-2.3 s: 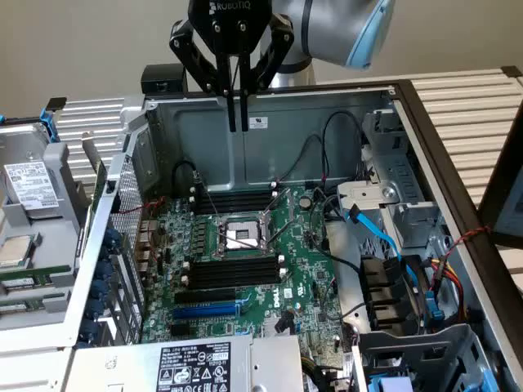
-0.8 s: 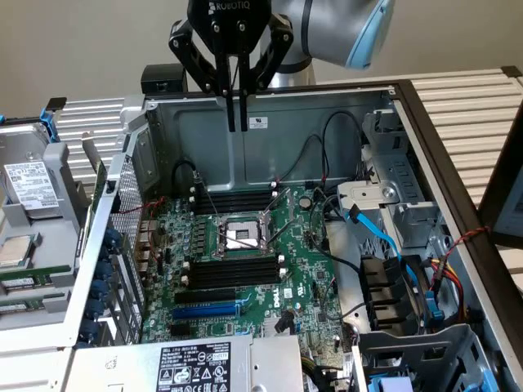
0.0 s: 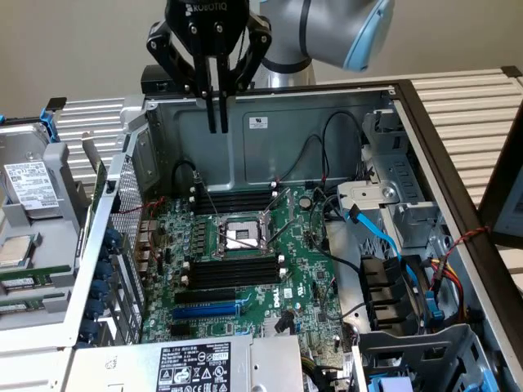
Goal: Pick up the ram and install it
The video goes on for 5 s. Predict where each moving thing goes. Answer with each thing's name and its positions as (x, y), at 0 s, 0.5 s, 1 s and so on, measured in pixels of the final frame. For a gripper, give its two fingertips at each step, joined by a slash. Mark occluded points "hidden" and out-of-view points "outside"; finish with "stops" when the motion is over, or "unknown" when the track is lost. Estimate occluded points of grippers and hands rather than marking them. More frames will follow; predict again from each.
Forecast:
black two-finger gripper: (213, 133)/(225, 132) (194, 135)/(206, 134) (176, 136)/(188, 135) (159, 137)/(172, 137) (143, 139)/(155, 138) (127, 140)/(139, 140) (110, 142)/(122, 142) (94, 144)/(106, 144) (77, 146)/(89, 146) (58, 149)/(70, 148) (39, 153)/(51, 152)

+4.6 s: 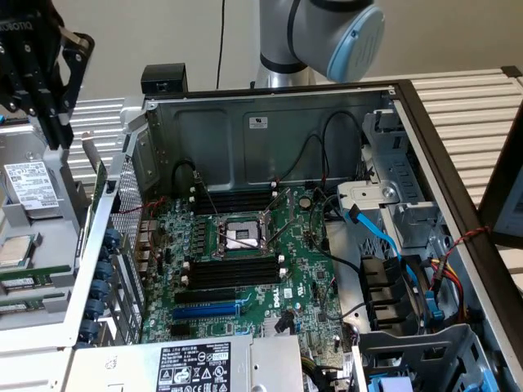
black two-finger gripper: (54, 149)/(66, 149) (35, 154)/(47, 153) (16, 158)/(28, 157) outside outside outside outside outside outside outside outside

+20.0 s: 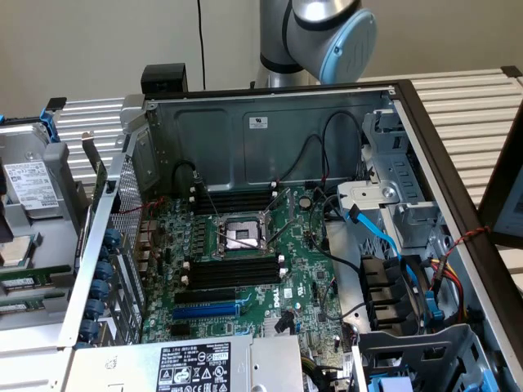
black two-finger gripper: (0, 266)/(6, 241) (4, 274)/(10, 248) (7, 281)/(14, 254) (10, 287)/(18, 261) (13, 292)/(21, 266) (16, 297)/(24, 271) (19, 300)/(26, 277) (21, 302)/(28, 284) (24, 304)/(29, 290) (26, 307)/(31, 296) (28, 308)/(32, 300)

